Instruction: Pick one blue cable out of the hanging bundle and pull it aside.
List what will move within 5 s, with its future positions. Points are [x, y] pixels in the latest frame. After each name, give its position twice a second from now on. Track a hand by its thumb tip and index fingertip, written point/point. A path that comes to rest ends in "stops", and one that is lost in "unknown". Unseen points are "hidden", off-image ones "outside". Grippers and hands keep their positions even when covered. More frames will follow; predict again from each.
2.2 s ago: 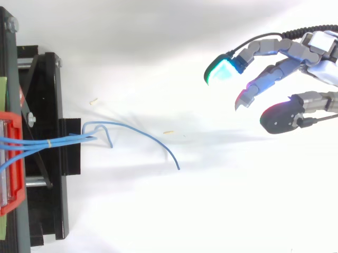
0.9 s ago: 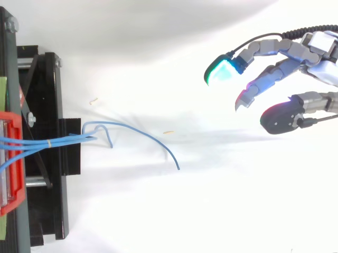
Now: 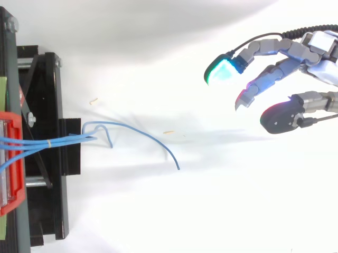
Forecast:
robot's hand: [261, 113] [261, 113] [263, 114] [258, 110] [255, 108] [255, 108] [255, 108] [255, 108] [256, 108] [260, 112] [264, 115]

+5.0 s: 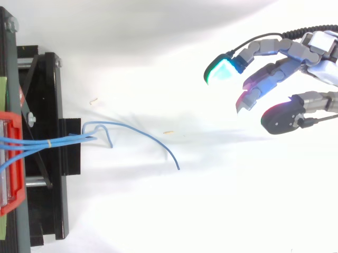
robot hand: [260, 118]/[212, 85] [261, 119]/[211, 84] [263, 120]/[209, 82] [263, 122]/[207, 81] [262, 128]/[200, 82] [263, 148]/[190, 101] [264, 171]/[177, 124] [267, 181]/[173, 132] [272, 183]/[173, 130] [279, 204]/[172, 143] [297, 248]/[181, 177]

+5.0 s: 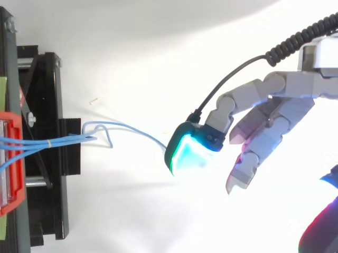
robot hand: [297, 248]/[181, 177] [333, 252]/[226, 220] [337, 238]/[242, 170] [337, 210]/[238, 134] [337, 192]/[235, 119] [337, 192]/[235, 119] [337, 192]/[235, 119] [337, 192]/[235, 119] [337, 191]/[234, 119] [337, 187]/[230, 120] [337, 184]/[226, 121]

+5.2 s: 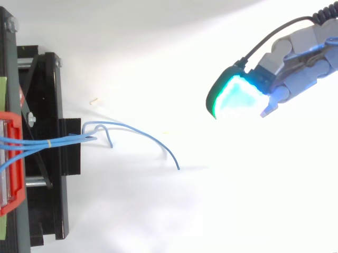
blue cable bundle: [71, 139] [71, 139] [71, 139] [71, 139] [71, 139] [71, 139] [71, 139] [72, 141] [73, 148] [75, 153] [77, 156]
robot hand: [337, 182]/[224, 122] [308, 156]/[206, 112] [254, 140]/[184, 104] [208, 132]/[148, 101] [155, 119]/[109, 91] [111, 119]/[76, 93] [94, 146]/[59, 117] [89, 162]/[55, 132] [84, 167]/[55, 140] [79, 171]/[57, 147] [76, 173]/[60, 152]

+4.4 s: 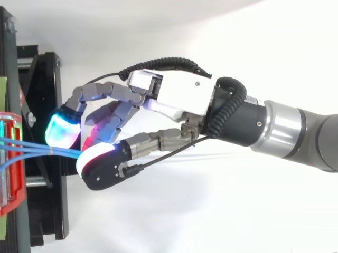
blue cable bundle: [75, 153] [77, 155] [78, 156] [78, 156] [76, 158] [76, 165] [76, 168] [76, 167] [76, 154] [77, 141] [77, 143]
robot hand: [80, 171]/[57, 147] [76, 172]/[58, 150] [80, 177]/[68, 158] [77, 179]/[69, 162] [66, 180]/[59, 168] [64, 190]/[56, 181] [65, 196]/[55, 185] [62, 193]/[55, 185] [62, 166]/[60, 162] [59, 140]/[62, 139] [52, 147]/[59, 144]

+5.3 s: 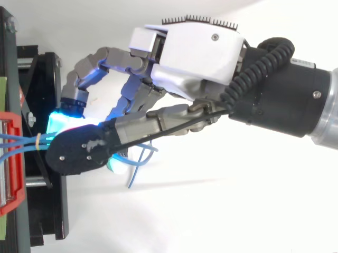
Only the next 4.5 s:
blue cable bundle: [77, 146] [77, 159] [77, 167] [76, 166] [74, 165] [74, 160] [75, 156] [76, 152] [77, 149] [78, 147]
robot hand: [48, 156]/[57, 151] [54, 174]/[58, 171] [61, 189]/[59, 183] [72, 198]/[58, 182] [82, 207]/[58, 181] [68, 180]/[56, 175] [62, 163]/[58, 170] [76, 168]/[66, 161] [91, 164]/[75, 150] [86, 140]/[83, 142]

